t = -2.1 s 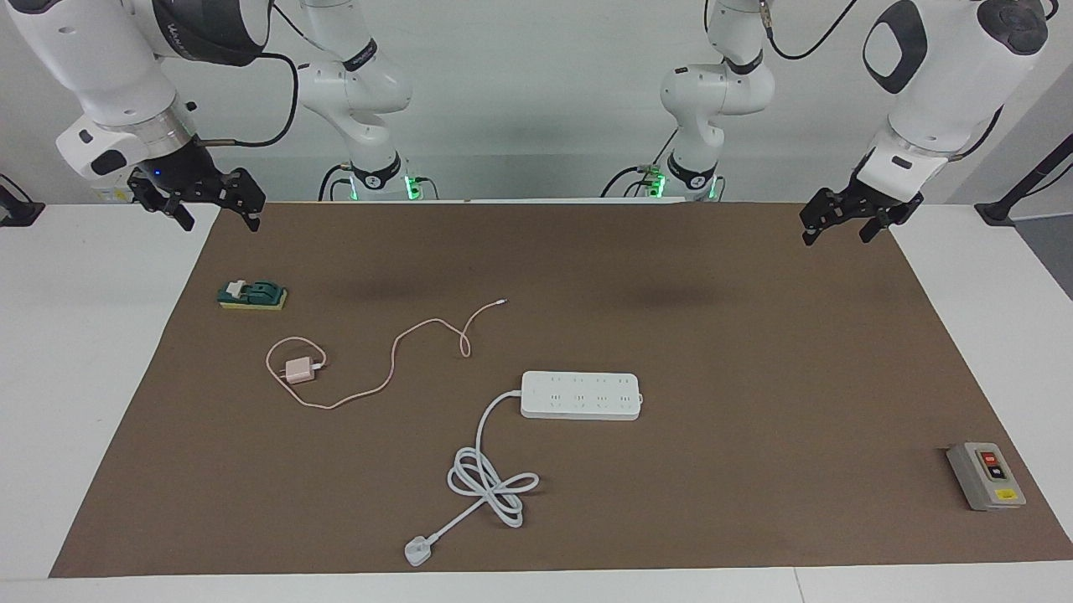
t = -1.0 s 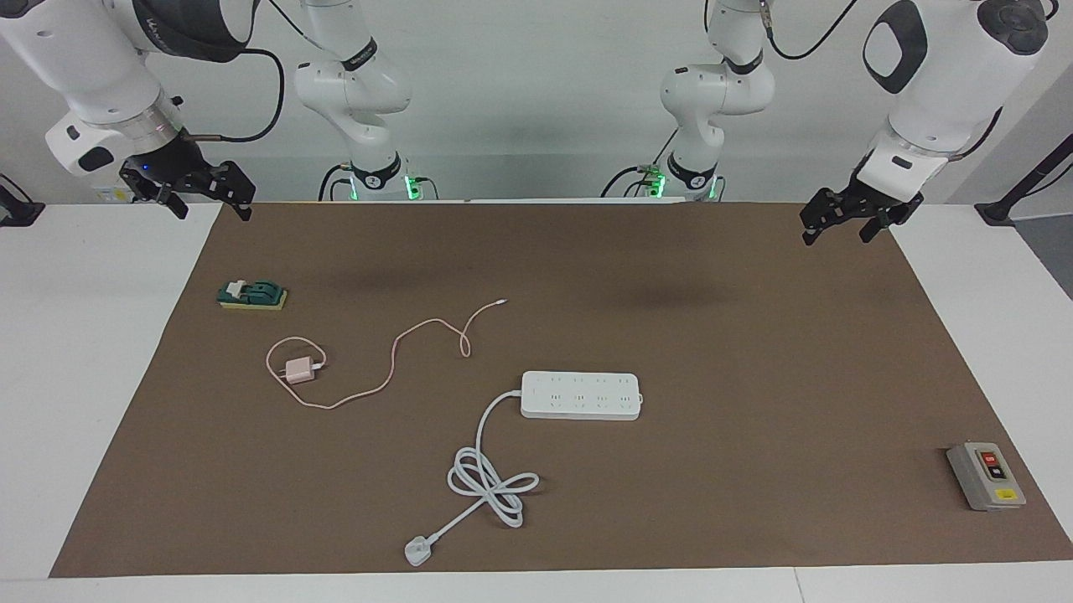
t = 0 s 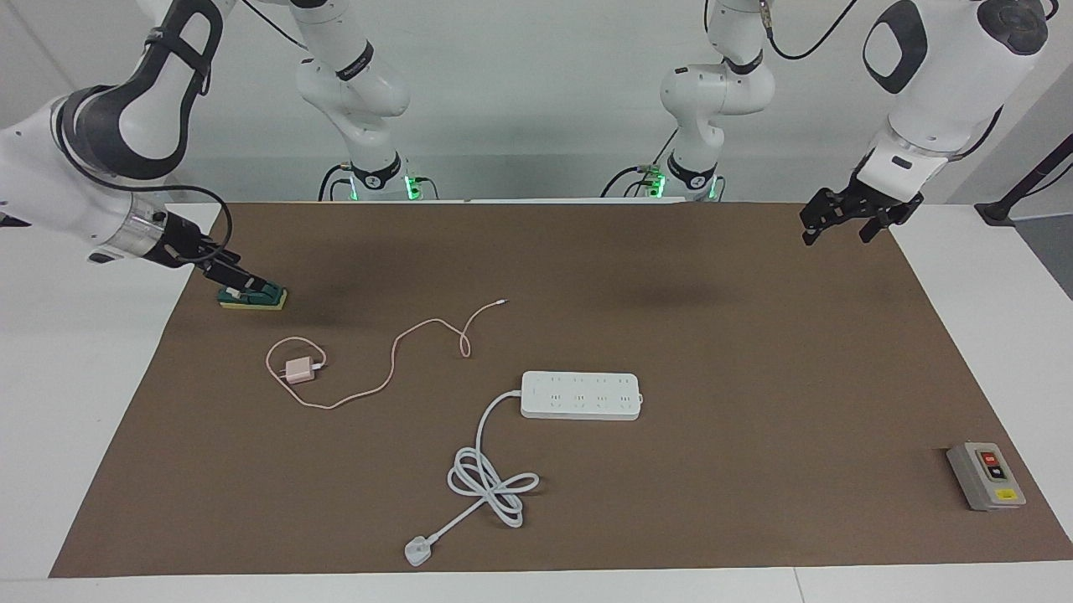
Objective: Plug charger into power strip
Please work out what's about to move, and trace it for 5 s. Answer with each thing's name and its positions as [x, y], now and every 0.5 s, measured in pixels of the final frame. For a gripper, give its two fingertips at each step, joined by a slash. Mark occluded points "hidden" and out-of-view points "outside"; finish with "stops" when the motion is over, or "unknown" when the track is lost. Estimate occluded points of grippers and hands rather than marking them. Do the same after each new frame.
pink charger with cable: [300, 370] [300, 370] [300, 370] [300, 370] [300, 369] [300, 368] [300, 368] [302, 365] [317, 354] [374, 332] [431, 310]
robot's left gripper: [810, 239]/[863, 236] [808, 239]/[861, 236] [764, 235]/[811, 241] [706, 231]/[733, 249] [653, 246]/[659, 273] [596, 281]/[596, 311] [564, 281]/[558, 313] [547, 281]/[544, 313] [532, 282]/[530, 311] stops
robot's right gripper: [238, 262]/[262, 285] [266, 297]/[276, 328] [283, 323]/[283, 360] [290, 332]/[290, 370] [292, 339]/[289, 377] [292, 346]/[289, 384] [300, 351]/[298, 386] [304, 360]/[303, 380] [318, 346]/[317, 368] [363, 305]/[363, 328] [431, 302]/[432, 326]

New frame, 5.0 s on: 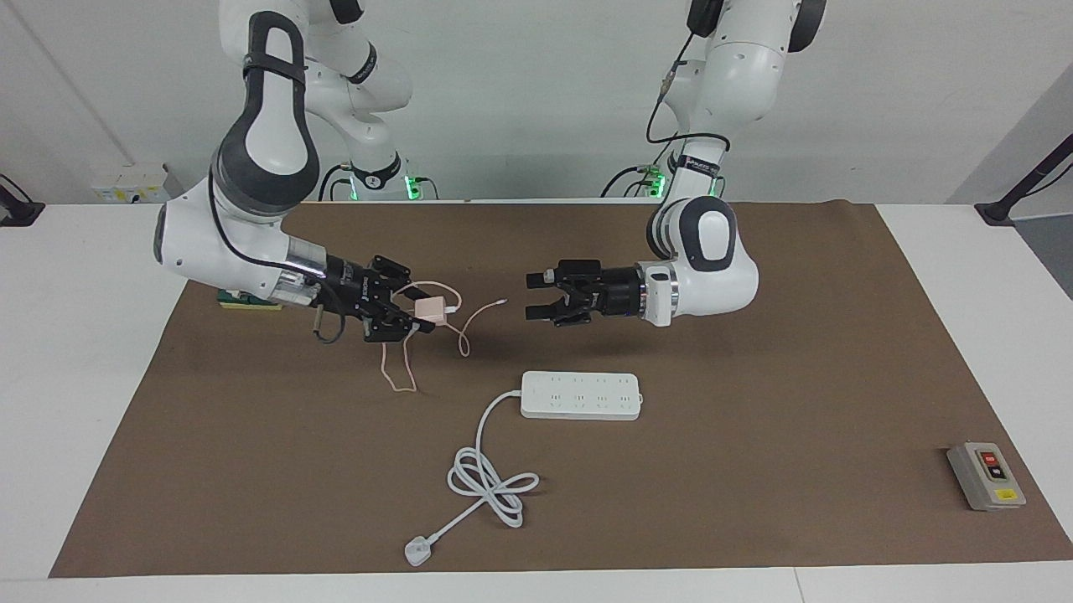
pink charger with cable: [431, 310] [482, 312] [519, 313] [518, 317] [518, 317] [517, 317] [527, 320] [548, 327] [626, 326] [686, 291] [723, 277]
robot's left gripper: [532, 283]/[530, 313] [533, 287]/[531, 316] [528, 287]/[528, 316] [528, 288]/[527, 317] [520, 301]/[520, 313] [519, 303]/[520, 313] [518, 301]/[518, 311] [543, 311]/[545, 321] [620, 315]/[627, 323] [683, 277]/[695, 280] [720, 268]/[734, 269]
robot's right gripper: [431, 302]/[432, 326] [494, 303]/[494, 328] [519, 305]/[519, 329] [518, 307]/[519, 332] [518, 307]/[519, 331] [518, 307]/[518, 331] [508, 295]/[505, 342] [458, 264]/[452, 310] [401, 229]/[399, 267] [332, 234]/[356, 256] [256, 244]/[311, 247]

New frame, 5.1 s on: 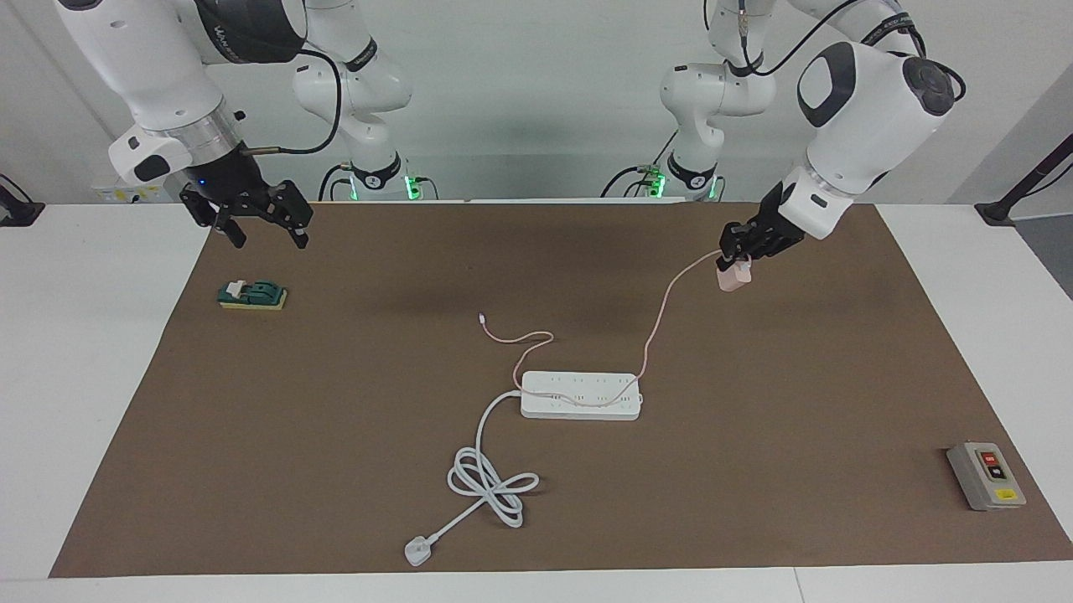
pink charger with cable: [733, 275] [733, 266] [783, 258] [872, 230] [879, 230] [778, 273] [711, 316] [659, 357] [641, 378] [635, 374] [633, 373]
robot's left gripper: [723, 266]/[737, 265] [721, 258]/[735, 255] [768, 254]/[784, 251] [879, 217]/[897, 212] [874, 226]/[886, 216] [766, 275]/[766, 263] [677, 318]/[672, 305] [649, 370]/[645, 355] [631, 388]/[628, 373] [626, 382]/[623, 367] [625, 381]/[622, 367]
robot's right gripper: [244, 243]/[302, 243] [210, 213]/[274, 211] [214, 202]/[278, 200] [210, 200]/[273, 199] [203, 202]/[266, 201] [201, 202]/[264, 201] stops

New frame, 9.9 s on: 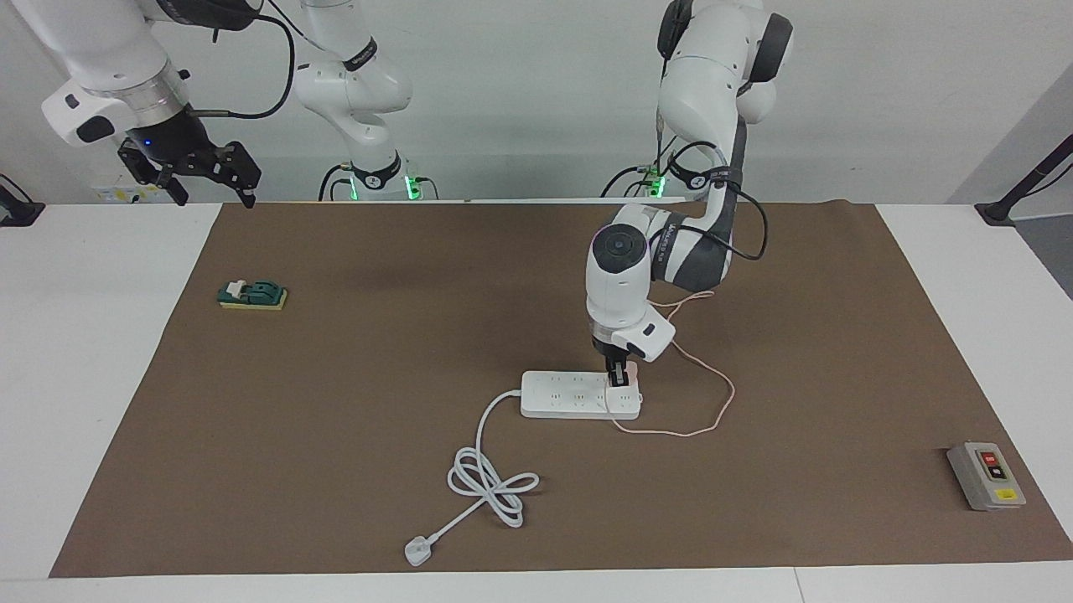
robot's left gripper: [615, 382]/[613, 368] [615, 382]/[615, 368] [616, 382]/[616, 368] [615, 381]/[616, 367] [621, 384]/[624, 361] [651, 367]/[653, 325] [698, 334]/[712, 294] [808, 254]/[838, 225] [847, 201]/[892, 186] [833, 211]/[880, 199] [814, 217]/[863, 210]

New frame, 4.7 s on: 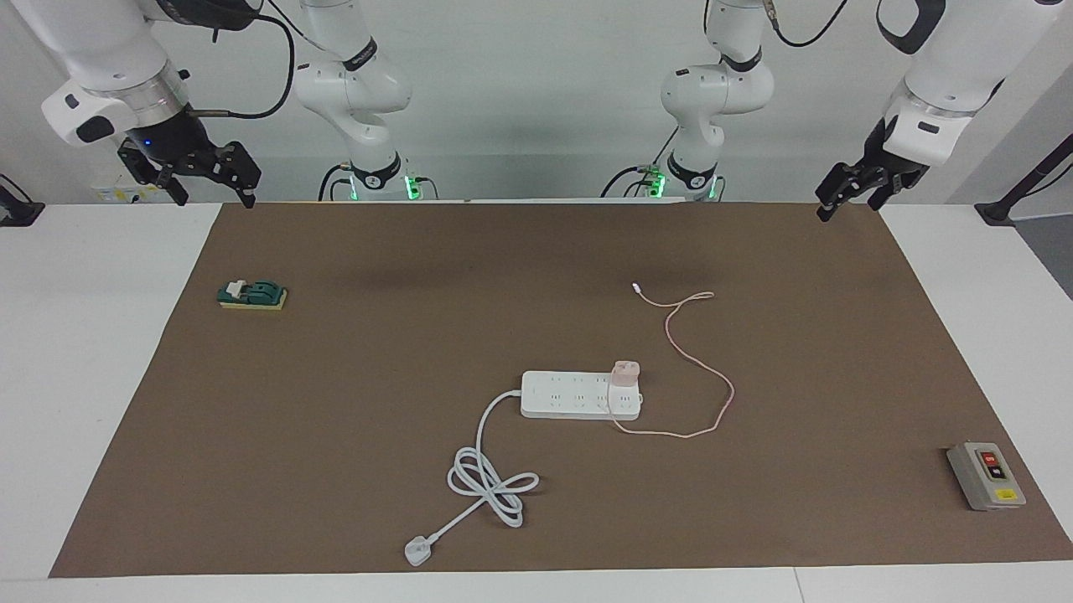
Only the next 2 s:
robot's left gripper: [825, 215]/[872, 204] [808, 216]/[860, 211] [786, 215]/[840, 214] stops

